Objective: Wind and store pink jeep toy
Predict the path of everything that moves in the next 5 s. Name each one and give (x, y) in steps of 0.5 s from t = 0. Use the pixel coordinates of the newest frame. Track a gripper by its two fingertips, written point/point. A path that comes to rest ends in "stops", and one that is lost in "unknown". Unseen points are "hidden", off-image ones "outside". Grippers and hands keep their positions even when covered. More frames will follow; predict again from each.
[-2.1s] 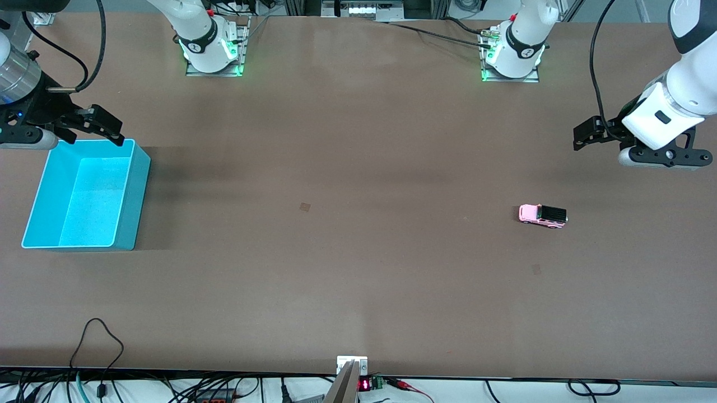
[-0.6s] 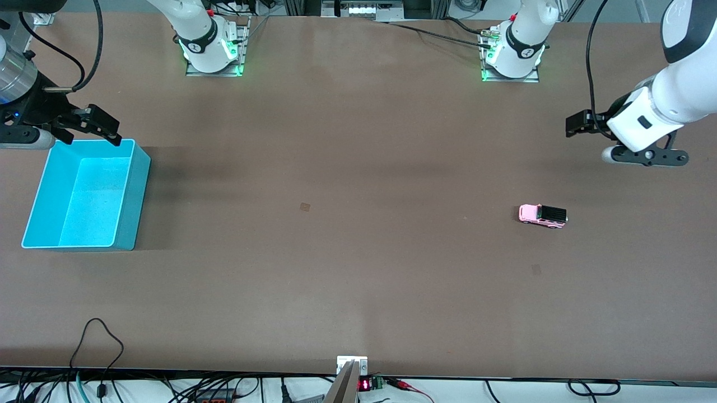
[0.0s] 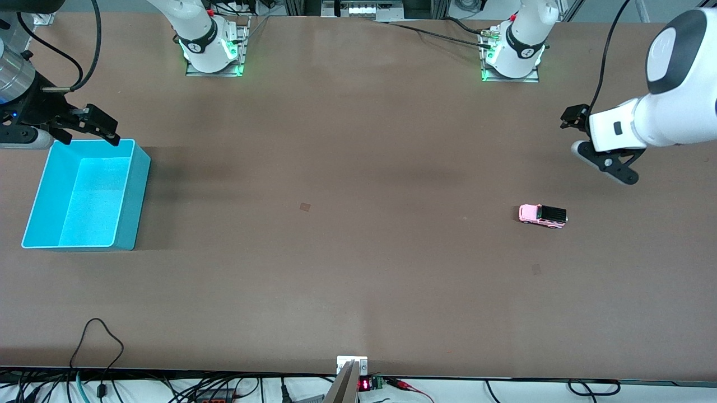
pink toy jeep: (542, 216) (542, 216) (542, 216) (542, 216) (542, 216) (543, 216) (563, 216) (606, 216) (608, 215) (593, 214) (552, 213)
robot's left gripper: (565, 125)/(597, 146) (560, 158)/(579, 188) (550, 190)/(554, 221) (547, 197)/(551, 225) (546, 206)/(548, 222) (546, 207)/(548, 222) (566, 207)/(569, 222) (617, 208)/(621, 223) (612, 203)/(617, 223) (615, 196)/(617, 226) (609, 178)/(615, 210)

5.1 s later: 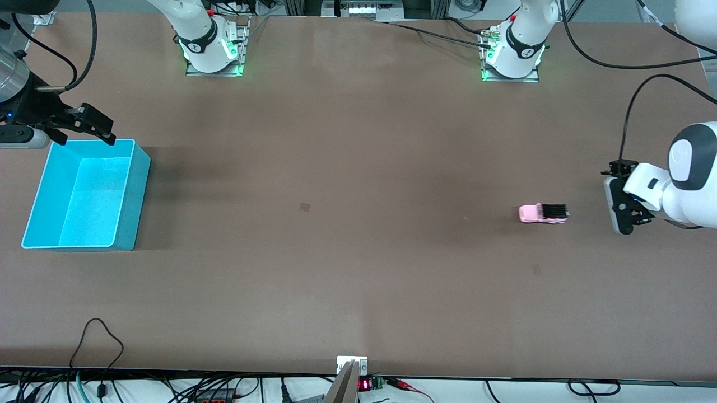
pink toy jeep: (543, 213) (477, 211) (406, 209) (337, 205) (282, 202) (227, 199) (207, 198) (191, 197) stops
robot's left gripper: (604, 173)/(612, 206) (570, 146)/(594, 175) (558, 155)/(601, 165) (576, 149)/(620, 153) (573, 145)/(617, 148) stops
robot's right gripper: (67, 142)/(111, 142) (67, 142)/(111, 142) (67, 141)/(111, 141) (67, 141)/(111, 140) (67, 140)/(110, 140) (77, 143)/(119, 142) (104, 159)/(143, 149) (140, 189)/(167, 164) (171, 207)/(183, 179) (180, 211)/(189, 184) (180, 209)/(188, 188)

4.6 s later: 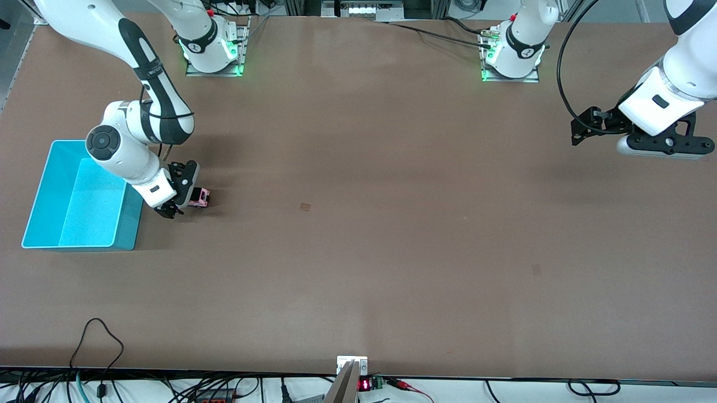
pink toy jeep: (187, 197) (186, 198) (181, 200) (153, 194) (125, 188) (102, 183) (101, 184) (100, 186) (103, 187) stops
robot's right gripper: (180, 212)/(189, 185) (181, 207)/(187, 189) (176, 206)/(182, 192) (157, 202)/(170, 191) (121, 191)/(138, 185) (85, 183)/(102, 180) (83, 185)/(99, 185) (88, 185)/(103, 185) (78, 188)/(106, 187) (70, 196)/(105, 190) (72, 188)/(109, 182)

